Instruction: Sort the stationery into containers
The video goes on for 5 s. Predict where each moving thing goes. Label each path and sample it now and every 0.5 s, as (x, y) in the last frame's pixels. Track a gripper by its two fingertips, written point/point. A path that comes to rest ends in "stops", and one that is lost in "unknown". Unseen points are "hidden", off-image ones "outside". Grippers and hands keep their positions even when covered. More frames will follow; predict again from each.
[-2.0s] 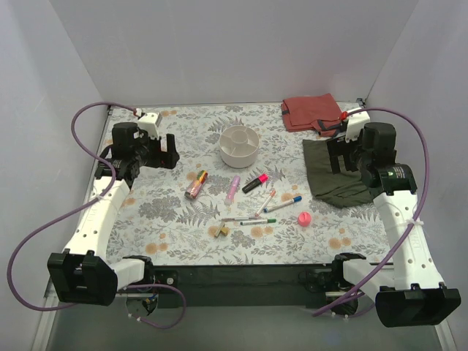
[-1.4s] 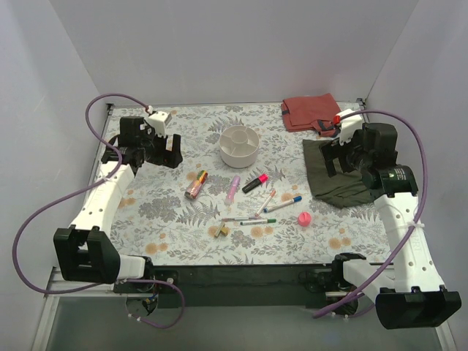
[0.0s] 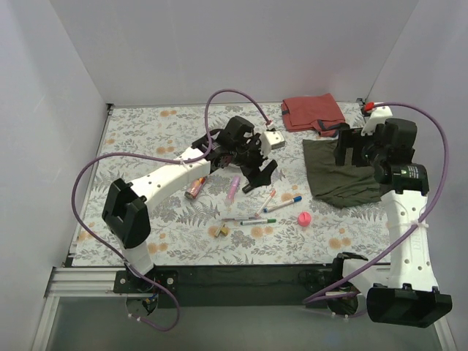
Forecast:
white marker with blue cap: (282, 204) (282, 204) (282, 204) (278, 186) (268, 145) (246, 100) (232, 101) (226, 106) (232, 118) (239, 126) (242, 129)
robot's left gripper: (262, 166)/(271, 184) (280, 193)/(286, 206) (287, 195)/(291, 204) (292, 202)/(293, 205) (276, 140)/(279, 143) (236, 91)/(240, 93) (222, 89)/(225, 89) (226, 100)/(229, 101) (229, 107)/(233, 108) (229, 111)/(236, 112) (218, 100)/(236, 105)
robot's right gripper: (334, 151)/(363, 148) (376, 142)/(401, 155) (370, 143)/(394, 153) (369, 143)/(393, 153) stops

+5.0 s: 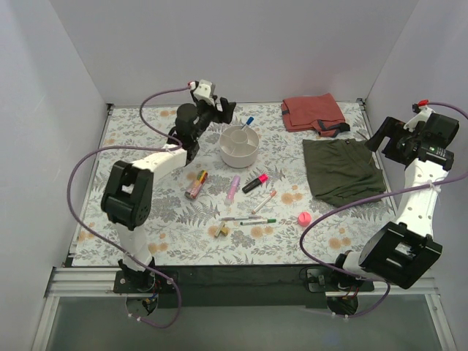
white marker with green cap: (258, 222) (258, 222) (258, 222) (258, 222) (260, 202) (263, 172) (258, 135) (239, 103) (230, 102) (233, 116) (235, 124)
robot's left gripper: (217, 96)/(236, 103) (247, 162)/(253, 180) (258, 217)/(259, 229) (267, 219)/(268, 231) (270, 218)/(271, 226) (269, 219)/(270, 221) (252, 109)/(254, 112) (241, 91)/(243, 92) (232, 90)/(234, 91) (234, 108)/(236, 109) (228, 111)/(242, 117)
robot's right gripper: (367, 143)/(389, 152) (362, 144)/(385, 151) (355, 163)/(377, 166) (353, 164)/(375, 165) (352, 163)/(374, 164) (354, 160)/(377, 161) (356, 157)/(379, 159) (359, 156)/(382, 159) (358, 159)/(382, 163) stops

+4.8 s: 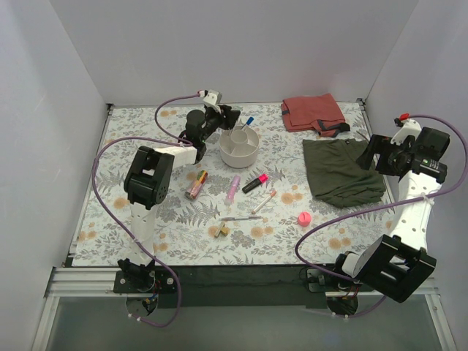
white marker with peach cap: (264, 203) (264, 203) (264, 203) (264, 203) (264, 203) (265, 202) (276, 163) (242, 117) (229, 106) (233, 107) (235, 116)
robot's left gripper: (231, 107)/(240, 111) (221, 100)/(238, 109) (252, 146)/(259, 160) (264, 193)/(269, 200) (266, 199)/(269, 205) (273, 197)/(275, 201) (278, 181)/(279, 183) (235, 88)/(238, 90) (234, 100)/(236, 102) (237, 97)/(239, 99) (237, 108)/(239, 109)
robot's right gripper: (358, 160)/(380, 164) (357, 160)/(379, 164) (352, 164)/(374, 165) (347, 171)/(369, 170) (346, 172)/(368, 171) (347, 172)/(369, 171) (348, 172)/(370, 171) (349, 170)/(371, 170) stops

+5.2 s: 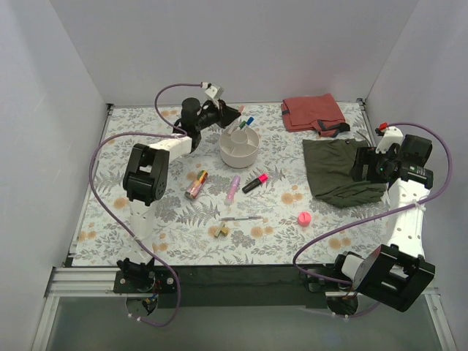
thin silver pen: (241, 218) (241, 218) (241, 218) (241, 218) (241, 218) (241, 218) (241, 218) (247, 212) (249, 173) (228, 108) (232, 106)
robot's left gripper: (240, 113)/(241, 114) (237, 116)/(245, 120) (212, 87)/(222, 92) (228, 201)/(235, 209) (241, 210)/(244, 220) (247, 211)/(250, 220) (251, 212)/(254, 222) (253, 217)/(254, 219) (275, 145)/(277, 147) (229, 101)/(232, 102) (231, 94)/(234, 95)
robot's right gripper: (351, 172)/(374, 172) (351, 172)/(373, 172) (337, 170)/(358, 169) (330, 172)/(351, 170) (328, 180)/(348, 176) (318, 185)/(336, 175) (318, 188)/(337, 177) (319, 188)/(338, 176) (320, 189)/(340, 178) (321, 186)/(341, 177) (324, 183)/(345, 174)

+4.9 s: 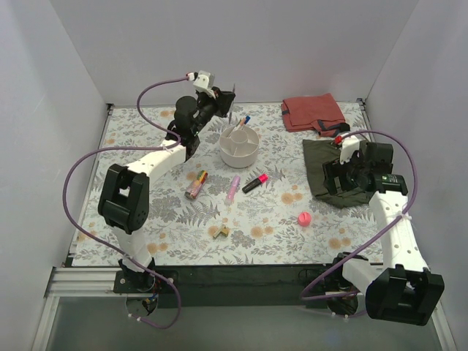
thin silver pen: (232, 105) (231, 116) (227, 125) (224, 143) stops
lilac highlighter: (233, 189) (233, 189) (233, 189) (233, 189) (233, 189) (233, 189) (233, 189) (233, 186) (236, 169) (245, 120) (257, 117)
robot's left gripper: (231, 93)/(234, 94) (231, 105)/(233, 106) (225, 111)/(231, 112) (214, 107)/(228, 110) (214, 145)/(224, 152) (223, 176)/(234, 186) (227, 178)/(235, 184) (232, 183)/(238, 188) (239, 181)/(244, 185) (249, 121)/(254, 126) (264, 116)/(268, 121)
robot's right gripper: (324, 183)/(344, 174) (326, 180)/(347, 171) (326, 180)/(347, 171) (326, 180)/(347, 171) (324, 180)/(345, 171) (323, 181)/(344, 172) (321, 184)/(342, 176) (308, 184)/(326, 187) (309, 184)/(326, 189) (311, 184)/(329, 189) (314, 185)/(332, 190)

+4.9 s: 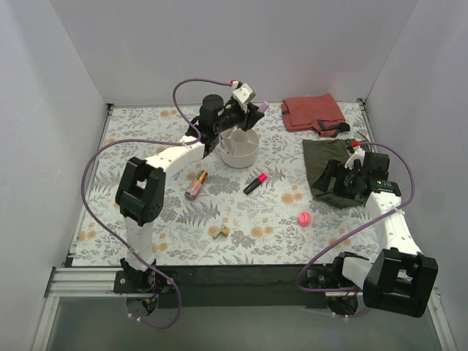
lilac highlighter: (256, 116) (260, 120) (264, 125) (260, 127) (256, 133) hidden (255, 135) (255, 135) (255, 135) hidden (255, 135)
black highlighter with pink cap: (255, 184) (255, 184) (255, 184) (255, 184) (255, 184) (255, 184) (255, 184) (255, 184) (254, 182) (262, 172) (257, 120)
robot's left gripper: (260, 109)/(265, 114) (269, 112)/(273, 116) (269, 120)/(272, 124) (263, 120)/(267, 124) (258, 115)/(266, 122) (258, 121)/(264, 135) (250, 177)/(258, 192) (254, 174)/(262, 187) (257, 174)/(263, 184) (266, 168)/(269, 174) (262, 103)/(267, 109)

